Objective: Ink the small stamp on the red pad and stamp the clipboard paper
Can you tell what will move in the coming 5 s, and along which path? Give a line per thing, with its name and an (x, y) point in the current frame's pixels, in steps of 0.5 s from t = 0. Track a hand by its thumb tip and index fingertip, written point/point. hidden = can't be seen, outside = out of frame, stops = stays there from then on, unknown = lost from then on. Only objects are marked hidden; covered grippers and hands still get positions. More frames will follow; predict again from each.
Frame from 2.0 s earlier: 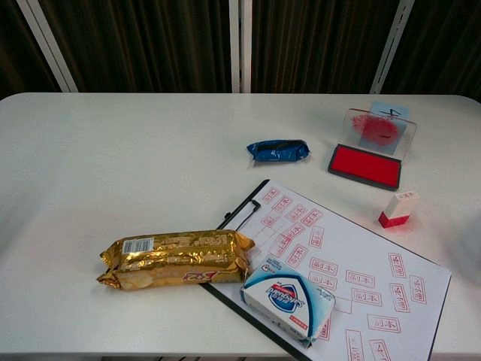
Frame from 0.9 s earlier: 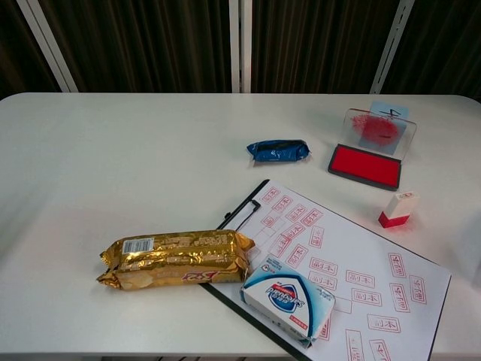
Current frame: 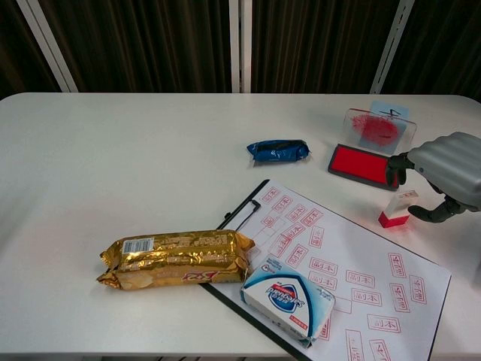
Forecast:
small white and red stamp: (398, 210) (398, 209) (393, 207) (391, 191) (389, 146) (386, 146) (375, 151) (373, 152) (372, 152) (373, 131) (367, 130)
grey five-fingered robot hand: (409, 209)/(390, 183) (404, 210)/(395, 195) (398, 208)/(391, 195) (395, 192)/(390, 179) (391, 148)/(388, 132) (387, 144)/(384, 129) (375, 152)/(372, 136) (372, 156)/(370, 138) (371, 156)/(369, 138) (373, 134)/(371, 116) (370, 132)/(364, 115)

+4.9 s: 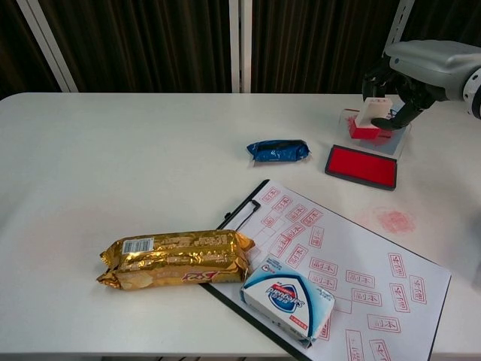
small white and red stamp: (370, 119) (355, 173) (354, 209) (342, 217) (341, 217) (339, 218) (338, 219) (337, 220) (336, 221) (336, 222) (334, 196)
grey five-fingered robot hand: (372, 121)/(368, 103) (360, 177)/(349, 162) (361, 212)/(349, 204) (349, 220)/(337, 211) (347, 219)/(336, 210) (345, 219)/(335, 210) (344, 221)/(333, 212) (342, 223)/(332, 214) (341, 225)/(331, 217) (340, 226)/(331, 218) (338, 200)/(329, 191)

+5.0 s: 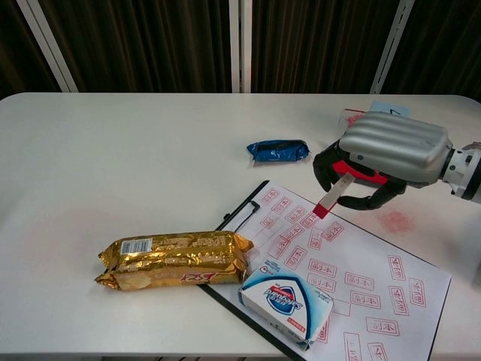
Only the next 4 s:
small white and red stamp: (334, 196) (394, 176) (400, 195) (401, 207) (400, 210) stops
grey five-fingered robot hand: (338, 200)/(329, 191) (398, 181)/(391, 171) (404, 200)/(396, 190) (405, 211)/(397, 202) (404, 214)/(395, 205) (407, 214)/(398, 205) (409, 214)/(392, 199) (424, 208)/(379, 166) (467, 185)/(409, 111)

